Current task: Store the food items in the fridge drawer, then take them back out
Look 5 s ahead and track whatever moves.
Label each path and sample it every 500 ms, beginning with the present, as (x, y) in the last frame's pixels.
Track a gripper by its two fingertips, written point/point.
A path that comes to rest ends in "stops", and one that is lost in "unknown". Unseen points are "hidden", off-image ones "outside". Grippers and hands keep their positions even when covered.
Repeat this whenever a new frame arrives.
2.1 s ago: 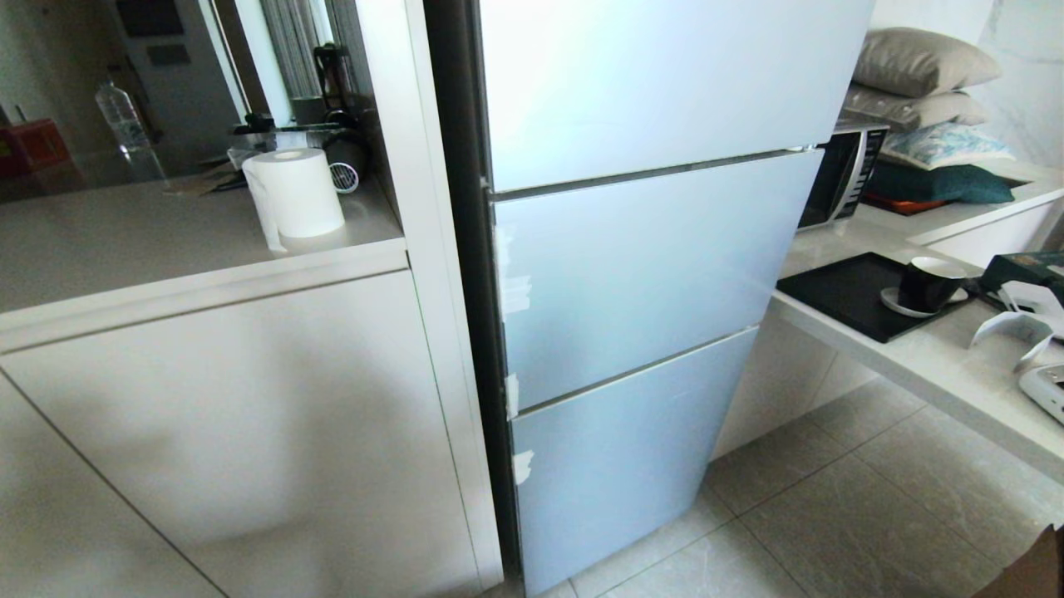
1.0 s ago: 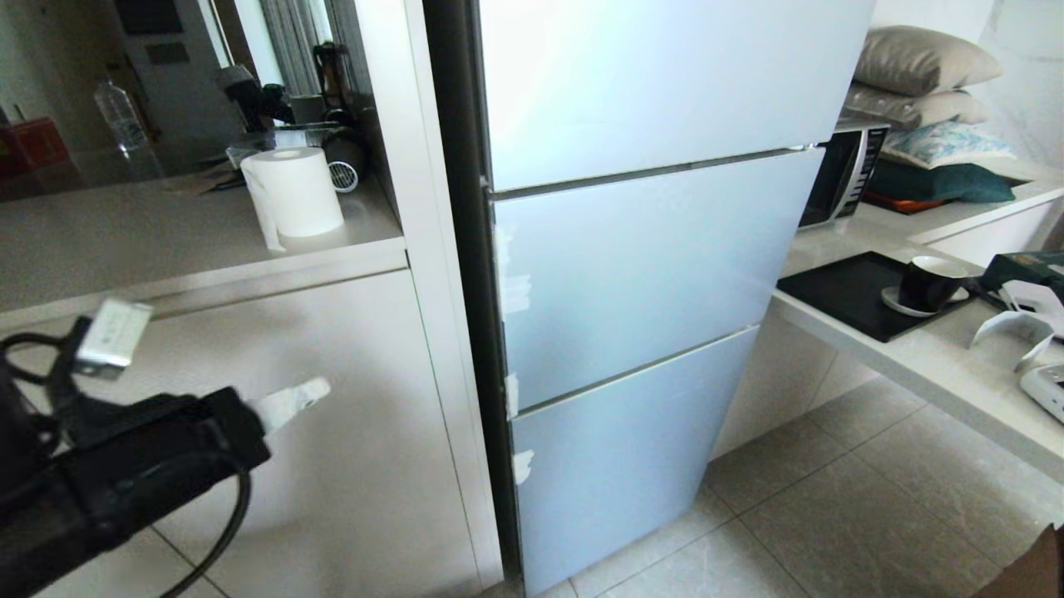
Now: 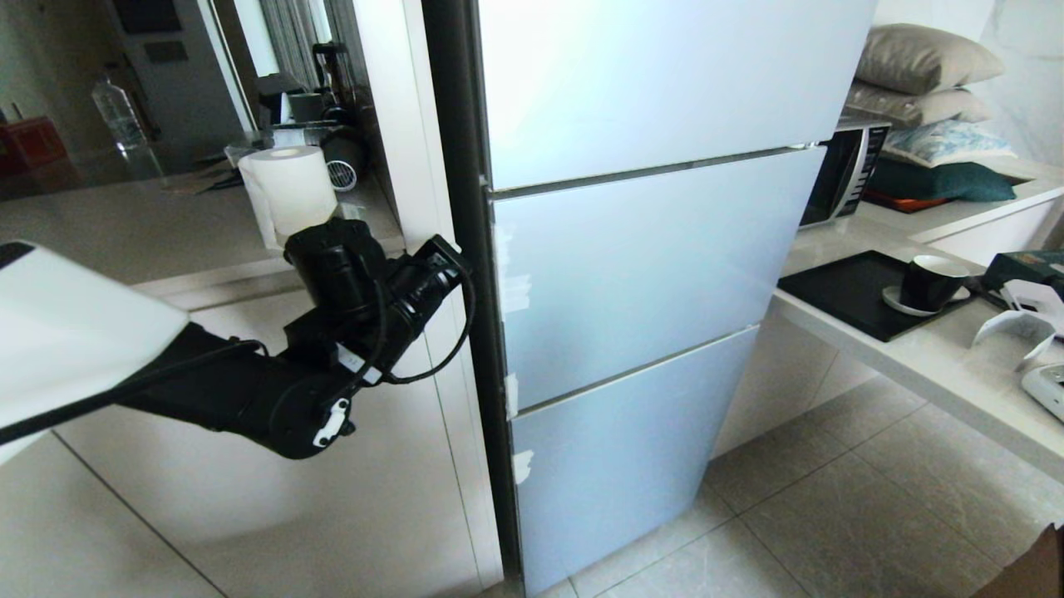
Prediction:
silver fridge door: (645, 274) (645, 274) (645, 274) (645, 274) (645, 274) (654, 279) (662, 286) (711, 316) (875, 351) (919, 332) (921, 314)
robot's left gripper: (457, 245)/(459, 243) (486, 228)/(488, 227) (495, 229)/(497, 228) (491, 225)/(493, 224) (505, 230)/(507, 229) (530, 243)/(532, 242) (548, 267)/(550, 266) (604, 335)/(607, 335) (605, 341)/(609, 341) (369, 261)/(373, 263) (51, 423)/(57, 424)

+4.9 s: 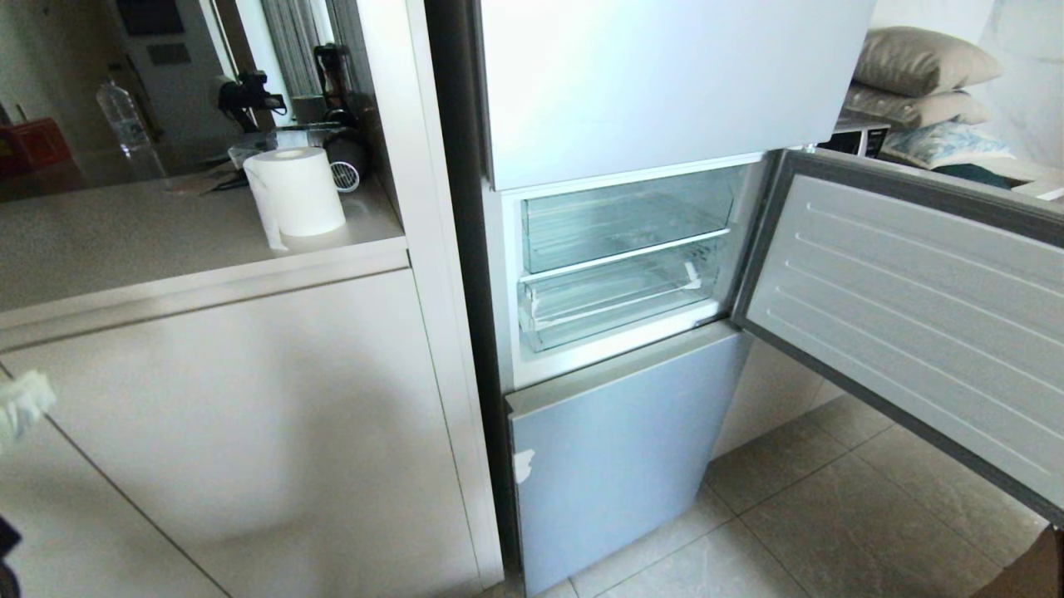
silver fridge door: (921, 312) (920, 322) (919, 332) (916, 339) (916, 339) (916, 339) (916, 339) (917, 339) (930, 342) (943, 346) (963, 353)
clear plastic fridge drawer: (619, 294) (619, 294) (619, 294) (619, 294) (619, 294) (619, 294) (619, 294) (620, 294) (637, 296) (655, 298) (690, 303)
robot's left gripper: (48, 366)/(54, 367) outside outside stops

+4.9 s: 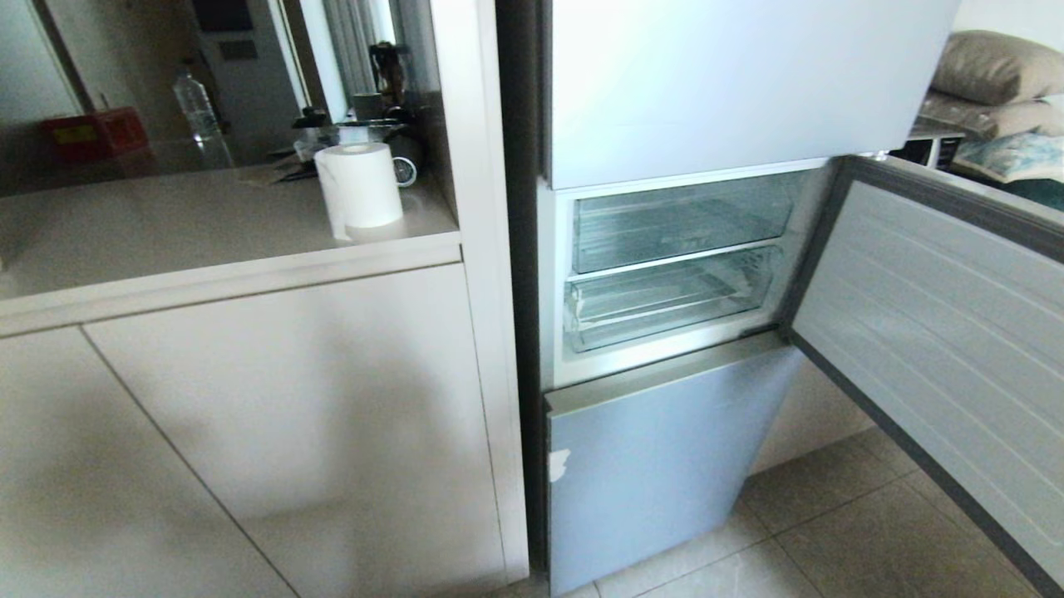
silver fridge door: (954, 349) (1020, 381) (1046, 395) stops
clear plastic fridge drawer: (670, 299) (816, 325) (875, 336) stops
robot's right gripper: outside outside outside (1011, 528)/(1013, 528) (812, 433)/(854, 430) (743, 367)/(795, 361) (748, 349)/(808, 343) (747, 336)/(809, 332) (739, 327)/(801, 325) (743, 324)/(775, 322) (740, 326)/(742, 326)

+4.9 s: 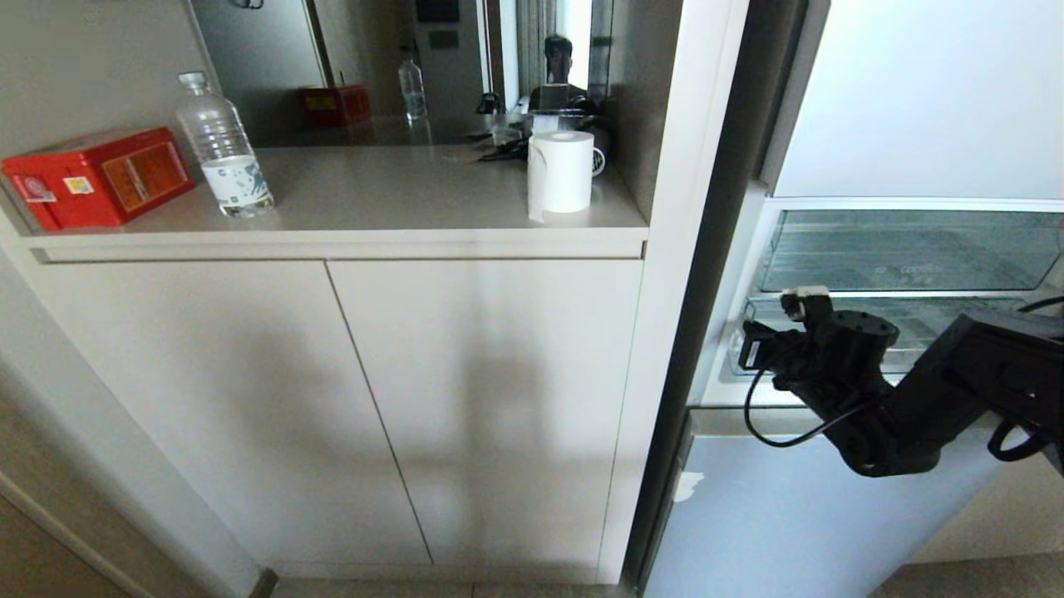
clear plastic fridge drawer: (875, 336) (881, 342) (896, 360) (901, 365) (901, 365) (904, 369) (907, 373) (915, 386) (923, 400) (931, 414) (931, 414)
robot's right gripper: (743, 324)/(746, 324) (744, 337)/(747, 336) (769, 371)/(772, 371) (789, 385)/(831, 385) (859, 298)/(931, 304) (846, 318)/(916, 326) (830, 338)/(897, 345) (854, 373)/(929, 381) (896, 396)/(983, 408) (917, 419)/(1010, 433) (927, 420)/(1024, 435)

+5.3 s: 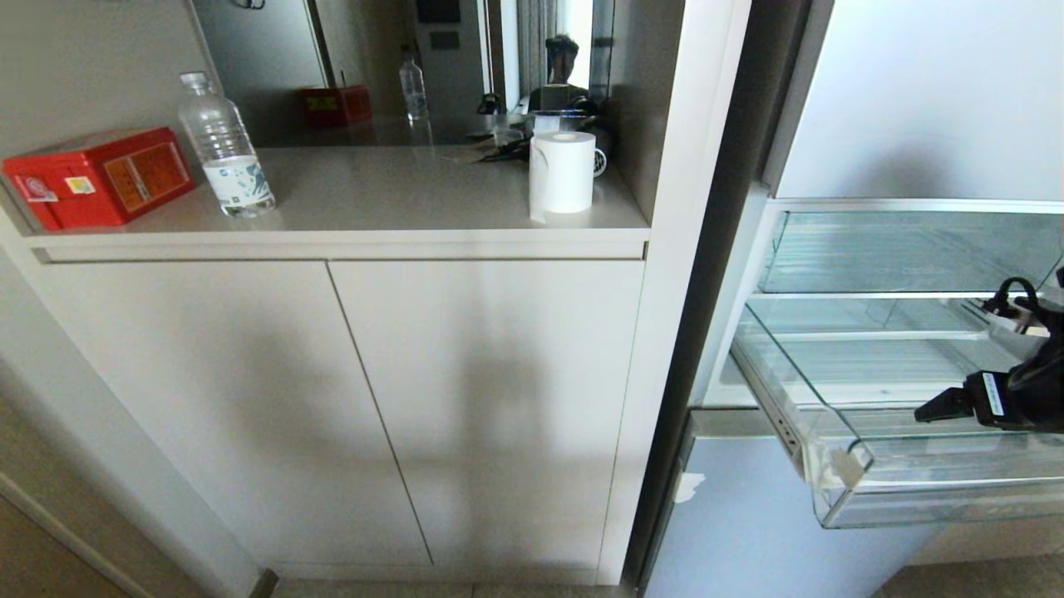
silver fridge door: (1046, 395) (1046, 395) (1046, 395) (1046, 395) (1046, 395) (1046, 395) (1044, 388) (1024, 336) (946, 316) (867, 296) (841, 289)
clear plastic fridge drawer: (931, 414) (931, 414) (931, 414) (931, 414) (931, 414) (931, 414) (923, 411) (859, 392) (732, 372) (604, 351) (562, 344)
robot's right gripper: (923, 422)/(1019, 437) (926, 408)/(1020, 424) (931, 349)/(1023, 360) (1039, 387)/outside outside outside outside outside outside outside outside

